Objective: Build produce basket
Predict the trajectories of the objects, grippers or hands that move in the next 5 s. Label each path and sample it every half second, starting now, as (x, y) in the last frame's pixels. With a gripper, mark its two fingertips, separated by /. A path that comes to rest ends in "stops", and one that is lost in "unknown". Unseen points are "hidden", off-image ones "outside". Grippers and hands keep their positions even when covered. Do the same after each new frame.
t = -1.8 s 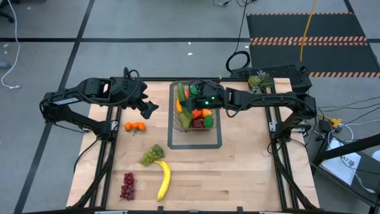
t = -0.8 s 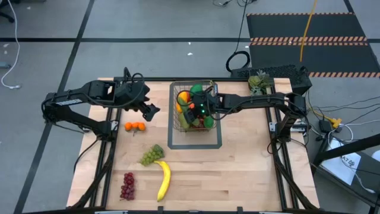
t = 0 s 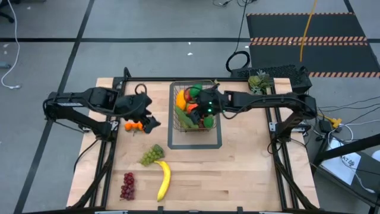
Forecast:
yellow banana: (165, 180) (165, 180) (165, 180) (165, 180) (165, 180) (165, 180) (165, 180) (165, 180) (166, 179) (171, 176) (187, 158)
robot's left gripper: (151, 113)/(161, 123) (148, 146)/(157, 155) (153, 178)/(164, 183) (161, 186)/(174, 193) (163, 182)/(177, 187) (164, 177)/(177, 182) (162, 174)/(175, 179) (159, 178)/(172, 186) (163, 179)/(170, 184) (172, 180)/(176, 183) (184, 163)/(188, 166)
robot's right gripper: (186, 115)/(191, 111) (201, 122)/(205, 118) (213, 117)/(217, 111) (228, 120)/(231, 112) (230, 119)/(232, 111) (230, 119)/(232, 111) (230, 119)/(232, 111) (230, 119)/(232, 111) (230, 119)/(231, 111) (227, 118)/(229, 110) (227, 118)/(229, 110)

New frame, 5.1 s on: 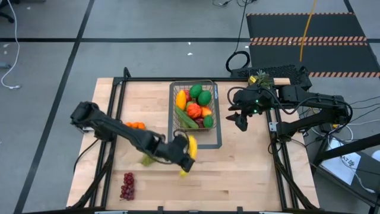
yellow banana: (190, 153) (192, 131) (195, 109) (196, 95) (195, 94) (196, 91) (197, 90) (198, 90) (198, 87) (198, 82) (198, 77)
robot's left gripper: (190, 159)/(193, 162) (200, 131)/(203, 134) (203, 103)/(203, 106) (201, 96)/(201, 100) (201, 96)/(201, 101) (201, 99)/(201, 104) (193, 104)/(196, 116) (169, 106)/(172, 117) (166, 108)/(169, 117) (166, 102)/(170, 111) (166, 105)/(170, 113)
robot's right gripper: (226, 118)/(229, 110) (233, 111)/(234, 105) (232, 109)/(230, 102) (204, 123)/(203, 112) (201, 117)/(201, 110) (197, 116)/(197, 112) (201, 113)/(201, 109) (201, 109)/(200, 107) (204, 109)/(202, 109) (208, 105)/(204, 104) (204, 102)/(200, 98)

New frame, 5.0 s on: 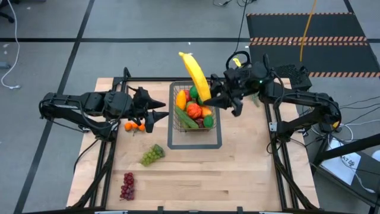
yellow banana: (198, 77) (194, 78) (190, 98) (201, 100) (201, 97) (197, 99) (194, 99) (199, 98) (202, 100) stops
robot's left gripper: (166, 105)/(170, 113) (166, 106)/(170, 114) (166, 106)/(170, 114) (166, 105)/(170, 111) (165, 98)/(170, 104) (165, 94)/(170, 100) (166, 100)/(170, 106) (166, 106)/(170, 113) (166, 105)/(170, 112) (166, 102)/(170, 109) (166, 99)/(170, 105)
robot's right gripper: (204, 102)/(200, 98) (196, 101)/(195, 97) (197, 114)/(197, 113) (202, 109)/(202, 111) (205, 104)/(204, 106) (195, 103)/(195, 106) (195, 101)/(196, 106) (206, 101)/(208, 105) (213, 96)/(215, 99) (212, 99)/(215, 95) (211, 109)/(213, 98)

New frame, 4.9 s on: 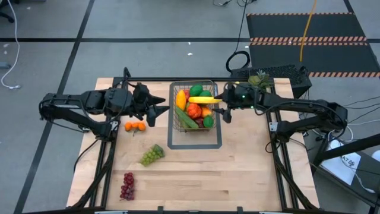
robot's left gripper: (166, 100)/(170, 107) (165, 94)/(170, 100) (163, 88)/(169, 93) (163, 87)/(169, 93) (165, 91)/(170, 97) (166, 94)/(170, 102) (166, 95)/(170, 102) (161, 103)/(166, 110) (156, 119)/(160, 127) (145, 139)/(150, 145) (131, 136)/(140, 140)
robot's right gripper: (212, 109)/(214, 98) (209, 102)/(210, 93) (206, 103)/(208, 95) (207, 110)/(210, 103) (208, 109)/(209, 105) (206, 100)/(209, 98) (204, 99)/(207, 101) (202, 107)/(207, 110) (207, 103)/(210, 105) (211, 103)/(213, 104) (210, 109)/(212, 108)

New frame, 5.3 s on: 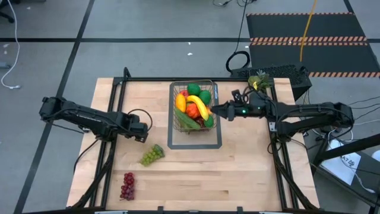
cluster of small oranges: hidden hidden hidden (151, 123) (159, 122) (160, 120) (161, 118) (162, 112) (162, 100) (166, 89) (174, 79)
robot's left gripper: (130, 133)/(139, 137) (132, 133)/(138, 135) (138, 134)/(139, 134) (151, 133)/(151, 134) (156, 124)/(156, 124) (157, 121)/(157, 121) (157, 119)/(157, 119) (162, 118)/(162, 118) (169, 111)/(169, 111) (170, 98)/(170, 98) (180, 81)/(180, 81)
robot's right gripper: (210, 110)/(212, 108) (213, 107)/(213, 105) (215, 102)/(215, 101) (213, 101)/(213, 103) (214, 109)/(213, 109) (217, 114)/(217, 113) (217, 115)/(218, 113) (217, 116)/(218, 114) (217, 116)/(219, 112) (218, 123)/(218, 115) (219, 130)/(217, 121)

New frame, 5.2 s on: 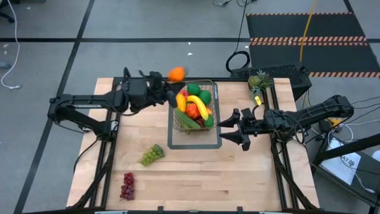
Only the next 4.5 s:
cluster of small oranges: (176, 75) (182, 84) (190, 104) (190, 98) (190, 91) (191, 87) stops
robot's left gripper: (185, 83)/(185, 83) (188, 92)/(188, 92) (187, 109)/(187, 109) (194, 107)/(194, 108) (193, 97)/(193, 97) (192, 96)/(192, 96) (190, 98)/(194, 100) (197, 89)/(200, 91) (188, 84)/(195, 92) (185, 88)/(191, 95)
robot's right gripper: (219, 134)/(217, 125) (218, 131)/(217, 122) (219, 103)/(222, 99) (222, 96)/(223, 97) (225, 90)/(226, 91) (224, 94)/(225, 94) (227, 101)/(226, 98) (232, 109)/(231, 105) (237, 112)/(235, 108) (236, 105)/(235, 102)

